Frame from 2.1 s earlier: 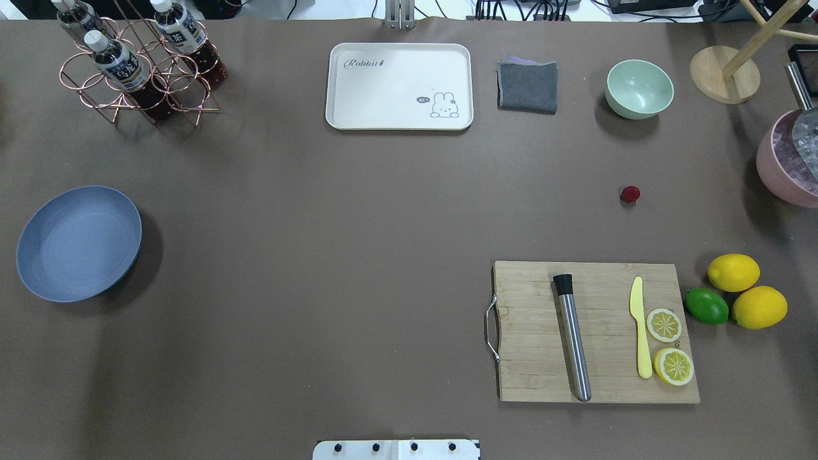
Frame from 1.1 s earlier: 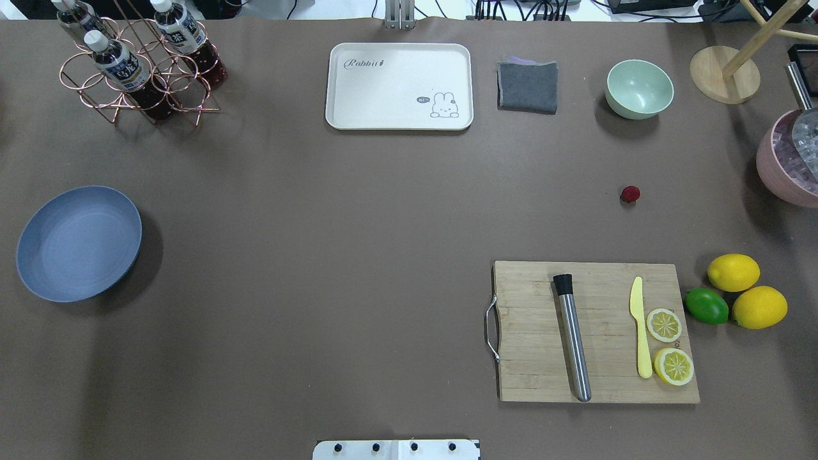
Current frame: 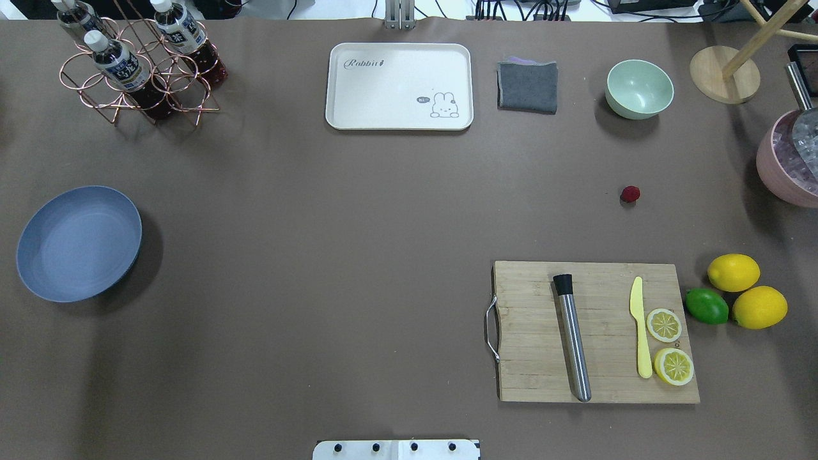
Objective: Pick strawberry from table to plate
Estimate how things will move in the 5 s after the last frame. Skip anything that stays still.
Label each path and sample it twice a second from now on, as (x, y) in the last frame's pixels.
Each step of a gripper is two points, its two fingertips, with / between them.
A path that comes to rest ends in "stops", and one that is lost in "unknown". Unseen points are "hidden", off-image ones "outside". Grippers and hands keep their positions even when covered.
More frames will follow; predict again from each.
blue plate: (79, 244) (79, 244) (79, 244) (83, 242) (86, 241) (170, 227) (271, 211) (341, 218) (390, 241) (421, 256) (421, 257)
robot's left gripper: outside outside outside/(18, 233) (8, 232)/(37, 234) (32, 234)/(35, 234) (79, 218)/(81, 218) (207, 211)/(209, 211) (307, 228)/(310, 227) (355, 261)/(357, 260) (358, 265)/(361, 264) (341, 269)/(374, 258)
robot's right gripper: outside outside outside outside outside outside (768, 185)/(816, 180) (679, 183)/(725, 178) (633, 192)/(674, 188) (613, 195)/(652, 190) (613, 195)/(630, 193)

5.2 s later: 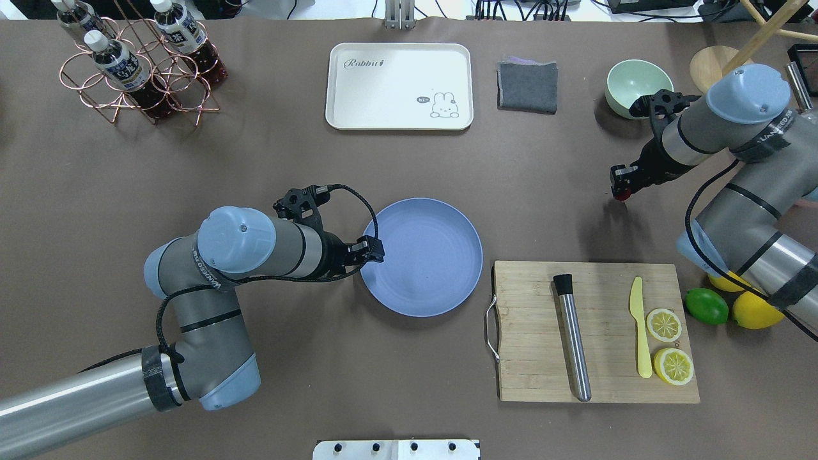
red strawberry: (622, 193) (533, 211) (442, 273) (421, 283) (421, 278) stops
robot's left gripper: (340, 268)/(374, 257) (317, 234)/(350, 222) (250, 196)/(284, 188) (233, 193)/(268, 184) (233, 196)/(269, 187) (232, 194)/(268, 185) (155, 169)/(199, 167) outside/(14, 145) outside outside outside
robot's right gripper: (610, 193)/(624, 192) (529, 203)/(544, 204) (427, 275)/(443, 277) (409, 285)/(426, 287) (415, 274)/(431, 276) (405, 258)/(447, 264) (495, 182)/(544, 188) (679, 120)/(728, 117) outside outside outside

